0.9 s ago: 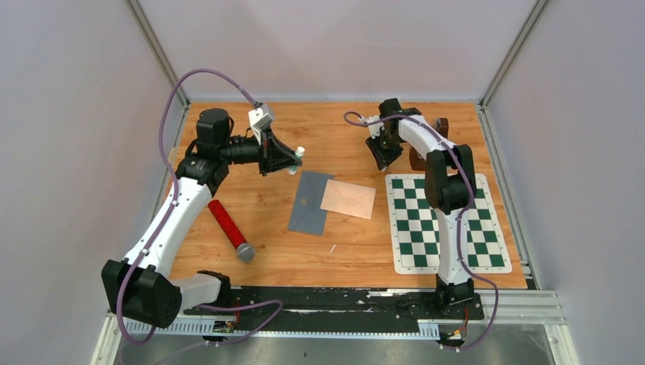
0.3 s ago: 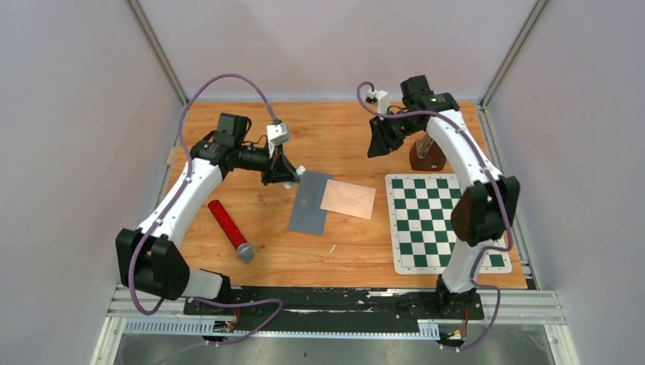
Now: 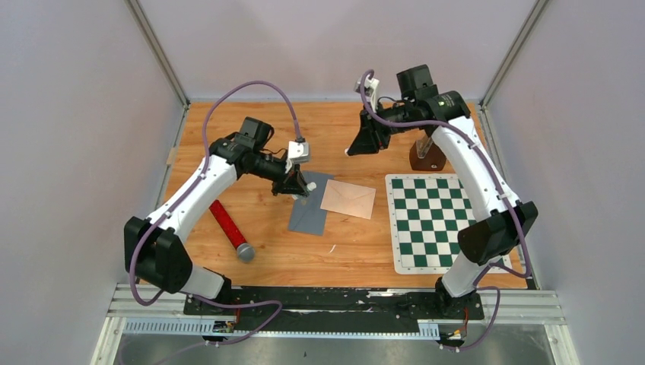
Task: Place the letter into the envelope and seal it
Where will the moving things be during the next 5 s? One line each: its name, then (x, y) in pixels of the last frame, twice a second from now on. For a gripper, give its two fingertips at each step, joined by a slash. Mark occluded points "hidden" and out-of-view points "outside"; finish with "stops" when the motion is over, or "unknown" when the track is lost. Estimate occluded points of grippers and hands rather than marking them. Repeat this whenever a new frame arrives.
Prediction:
white and green glue stick: (304, 191) (313, 181) (315, 176) (315, 175) (315, 175) (315, 173) (316, 172) (315, 170) (306, 175) (279, 189) (263, 200)
small white glue cap: (347, 152) (334, 166) (326, 168) (326, 168) (326, 168) (325, 166) (324, 164) (324, 164) (315, 167) (282, 191) (262, 208)
robot's left gripper: (308, 192)/(308, 192) (318, 183)/(318, 183) (322, 176)/(322, 176) (323, 175)/(323, 175) (324, 175)/(324, 175) (323, 172)/(323, 172) (325, 171)/(325, 171) (324, 169)/(324, 169) (315, 174)/(315, 174) (280, 182)/(280, 182) (262, 196)/(267, 196)
robot's right gripper: (348, 153)/(350, 150) (335, 166)/(336, 163) (329, 167)/(331, 164) (329, 165)/(331, 162) (327, 163)/(329, 160) (329, 165)/(330, 162) (326, 163)/(328, 160) (326, 164)/(328, 161) (332, 162)/(339, 153) (359, 148)/(373, 138) (360, 150)/(374, 141)

